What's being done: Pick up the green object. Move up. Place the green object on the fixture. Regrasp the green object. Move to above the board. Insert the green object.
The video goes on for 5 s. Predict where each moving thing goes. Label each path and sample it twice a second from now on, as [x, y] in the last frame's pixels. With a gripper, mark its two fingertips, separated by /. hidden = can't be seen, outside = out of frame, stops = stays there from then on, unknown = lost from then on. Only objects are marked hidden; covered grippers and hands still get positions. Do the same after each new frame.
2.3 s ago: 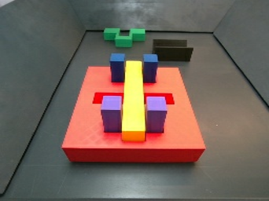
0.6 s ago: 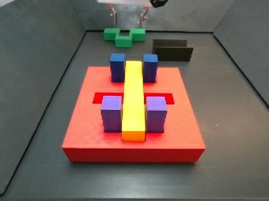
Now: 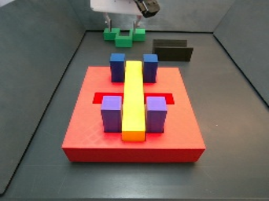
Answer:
green arch-shaped block: [124, 37] [124, 37] [124, 37] [123, 37] [122, 36] [123, 35] [123, 35] [125, 29] [128, 20] [135, 18] [142, 13]
gripper: [133, 33]/[111, 31] [132, 41]/[110, 39] [132, 43]/[110, 41] [132, 43]/[110, 41] [125, 42]/[115, 41] [126, 42]/[116, 41] [127, 40]/[117, 39] [128, 30]/[118, 29] [133, 25]/[122, 24] [138, 22]/[128, 22] [147, 13]/[136, 14]

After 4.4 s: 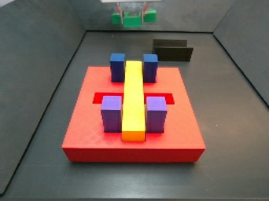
green arch-shaped block: [134, 18] [141, 14] [148, 11] [158, 11] [170, 14] [177, 19] [178, 24] [181, 27] [184, 28] [186, 30] [186, 32]
gripper: [137, 22]/[127, 23] [145, 14]/[134, 15] [154, 9]/[142, 11] [164, 6]/[152, 8] [177, 8]/[165, 10] [189, 13]/[175, 16] [187, 20]/[173, 22] [187, 23]/[173, 25] [192, 23]/[178, 25] [195, 24]/[181, 27] [196, 27]/[182, 30]

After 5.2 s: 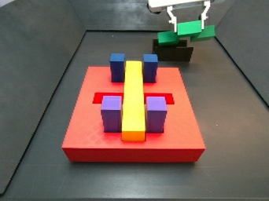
green arch-shaped block: [187, 33] [187, 34] [186, 32] [186, 31] [184, 33] [181, 34] [179, 38] [175, 42] stops
gripper: [196, 29]/[182, 31] [195, 31]/[181, 32] [196, 27]/[182, 29] [197, 24]/[183, 25] [193, 26]/[180, 27] [189, 29]/[176, 29] [186, 35]/[174, 35] [192, 38]/[164, 38] [198, 25]/[169, 26] [203, 12]/[172, 11] [206, 16]/[175, 13]

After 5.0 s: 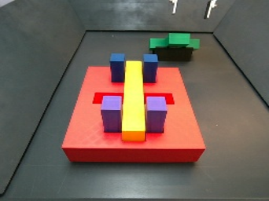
gripper: [206, 16]/[175, 13] [207, 24]/[176, 19] [207, 29]/[175, 25] [204, 32]/[171, 29] [203, 31]/[171, 28] [207, 31]/[177, 28] [203, 27]/[174, 23] [195, 33]/[168, 30] [195, 34]/[167, 32] [203, 37]/[173, 35] [196, 35]/[166, 36]

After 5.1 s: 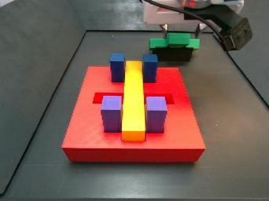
gripper: [195, 35]/[166, 36] [195, 35]/[166, 36] [193, 38]/[164, 39] [193, 28]/[164, 28] [199, 28]/[170, 28] [199, 31]/[170, 32] [196, 37]/[168, 38] [192, 39]/[164, 39] [190, 41]/[163, 41] [182, 41]/[170, 40] [183, 40]/[171, 39]

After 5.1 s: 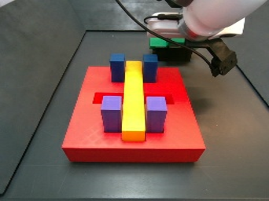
green arch-shaped block: [176, 41] [178, 31] [179, 22] hidden hidden hidden hidden hidden [150, 8] [147, 26] [144, 44]
gripper: [184, 39]/[172, 39] [184, 39]/[172, 39] [186, 30]/[173, 30] outside outside outside outside outside outside outside [161, 23]/[137, 24]

